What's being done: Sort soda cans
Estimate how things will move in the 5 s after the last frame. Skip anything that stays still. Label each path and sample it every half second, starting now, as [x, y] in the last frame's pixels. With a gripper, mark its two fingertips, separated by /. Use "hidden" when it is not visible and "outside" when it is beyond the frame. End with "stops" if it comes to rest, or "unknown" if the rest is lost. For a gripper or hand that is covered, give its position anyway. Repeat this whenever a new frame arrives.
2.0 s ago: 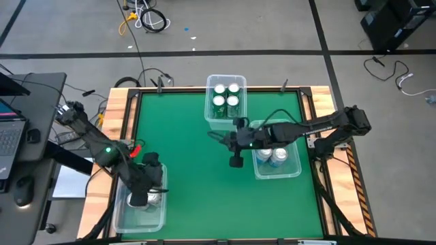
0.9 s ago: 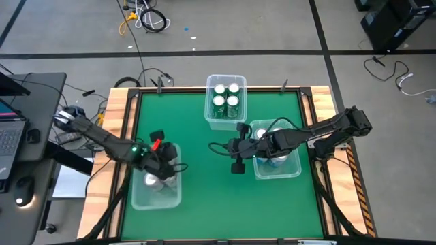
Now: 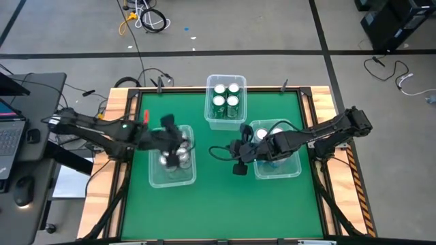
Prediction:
clear bin of silver cans: [172, 156] [172, 156] [172, 152] [174, 134] [179, 116] [181, 105] stops
clear bin of blue cans: [275, 149] [275, 149] [275, 149] [275, 149] [275, 149] [275, 149] [274, 145] [274, 137] [273, 127] [271, 112] [270, 103]
robot's left gripper: [189, 138]/[189, 138] [169, 206]/[169, 206] [168, 184]/[168, 184] [172, 161]/[172, 161] [177, 138]/[177, 138] [183, 126]/[183, 126] [178, 124]/[178, 124] [182, 139]/[182, 139] [185, 143]/[185, 143] [185, 139]/[185, 139] [186, 134]/[186, 134]
robot's right gripper: [227, 147]/[227, 147] [227, 149]/[227, 149] [228, 150]/[228, 150] [229, 150]/[229, 150] [233, 153]/[233, 153] [239, 156]/[239, 156] [261, 171]/[261, 171] [272, 182]/[272, 182] [270, 154]/[270, 154] [268, 138]/[268, 138] [268, 126]/[268, 126]

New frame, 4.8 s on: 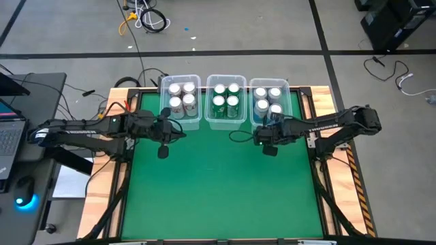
robot's left gripper: [186, 136]/[186, 136] [186, 130]/[186, 130] [188, 129]/[188, 130] [189, 136]/[189, 136] [188, 136]/[188, 136] [179, 134]/[179, 134] [173, 135]/[173, 135] [169, 134]/[169, 134] stops
robot's right gripper: [268, 131]/[268, 131] [265, 122]/[265, 122] [261, 122]/[261, 122] [249, 135]/[249, 135] [265, 136]/[265, 136] [272, 136]/[272, 136] [273, 134]/[273, 134] [273, 132]/[273, 132] stops

